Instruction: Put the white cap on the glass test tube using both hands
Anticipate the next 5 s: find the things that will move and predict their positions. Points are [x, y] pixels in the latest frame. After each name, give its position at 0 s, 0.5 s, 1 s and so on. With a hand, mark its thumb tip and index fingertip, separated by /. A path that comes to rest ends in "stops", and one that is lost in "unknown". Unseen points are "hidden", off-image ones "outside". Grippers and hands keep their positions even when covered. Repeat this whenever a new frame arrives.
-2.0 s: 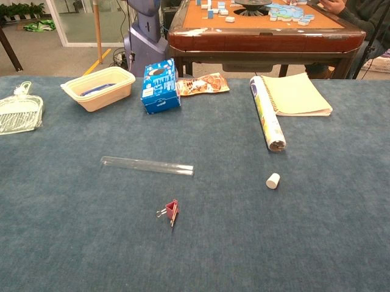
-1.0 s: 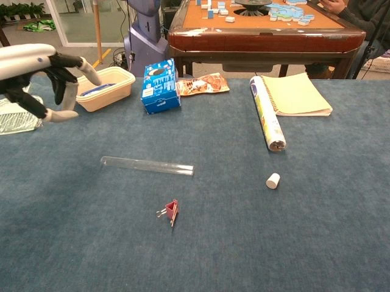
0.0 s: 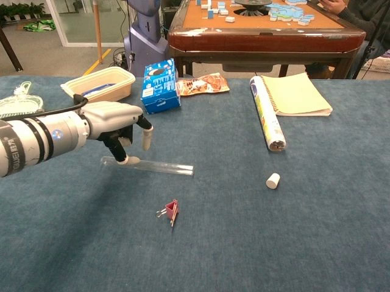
glass test tube: [147, 165] [147, 165] [147, 165] [147, 168] [144, 168] [130, 145] [101, 126] [95, 126] [96, 128] stops
white cap: [273, 181] [273, 181] [273, 181] [273, 181] [273, 181] [273, 181] [273, 181] [273, 181] [273, 181] [276, 180] [278, 175]
left robot hand: [138, 160]/[146, 149] [143, 167]/[149, 156] [147, 171]/[152, 161] [149, 174]/[154, 164] [146, 174]/[149, 164] [131, 152]/[135, 140] [101, 134]/[106, 121] [93, 134]/[98, 121] [94, 137]/[99, 124] stops
right robot hand: outside outside outside outside outside outside [360, 155]/[322, 160] [321, 172]/[291, 178] [303, 181]/[277, 187] [302, 178]/[281, 187] [306, 165]/[285, 175]

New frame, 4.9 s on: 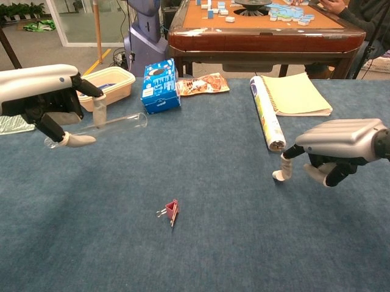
glass test tube: [97, 131] [96, 129] [95, 129] [94, 130] [96, 133] [93, 133] [91, 132] [90, 132] [90, 132] [94, 122] [120, 106]
white cap: [278, 176] [277, 170] [277, 170] [277, 170] [277, 170] [277, 170] [277, 170] [277, 170] [278, 171] [274, 154] [259, 85]
left robot hand: [94, 140]/[100, 127] [94, 139]/[99, 125] [92, 139]/[98, 125] [92, 140]/[97, 125] [94, 142]/[99, 128] [91, 142]/[97, 128] [89, 141]/[94, 127] [88, 141]/[93, 127] [88, 141]/[93, 127] [92, 131]/[97, 118] [118, 115]/[122, 103]
right robot hand: [305, 166]/[286, 178] [308, 159]/[282, 165] [302, 163]/[281, 155] [297, 167]/[280, 157] [294, 170]/[278, 159] [289, 174]/[273, 162] [286, 176]/[271, 164] [285, 175]/[272, 164] [284, 174]/[274, 165] [278, 157]/[271, 148] [266, 88]/[258, 77]

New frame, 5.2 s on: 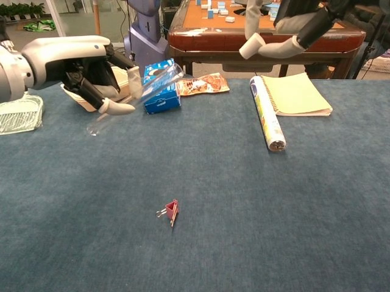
glass test tube: [135, 100] [156, 105] [161, 101] [163, 99] [162, 101] [157, 101] [147, 106] [134, 126] [136, 150] [138, 157] [138, 160]
white cap: [252, 46] [230, 42] [221, 49] [213, 53] [206, 58] [206, 66] [206, 87] [191, 123] [189, 153] [190, 160] [188, 159]
left robot hand: [133, 109]/[137, 97] [155, 114]/[158, 103] [160, 111]/[162, 100] [162, 109]/[164, 98] [162, 108]/[164, 98] [158, 109]/[160, 98] [150, 113]/[152, 102] [138, 133]/[141, 122] [142, 156]/[143, 146] [144, 164]/[146, 153] [119, 149]/[124, 136]
right robot hand: [260, 50]/[250, 38] [238, 46]/[229, 33] [229, 54]/[219, 41] [221, 58]/[212, 45] [213, 63]/[204, 50] [210, 72]/[200, 54] [224, 75]/[201, 36] [276, 50]/[261, 0] [329, 39]/[320, 0] [334, 44]/[325, 0] [346, 38]/[337, 0]

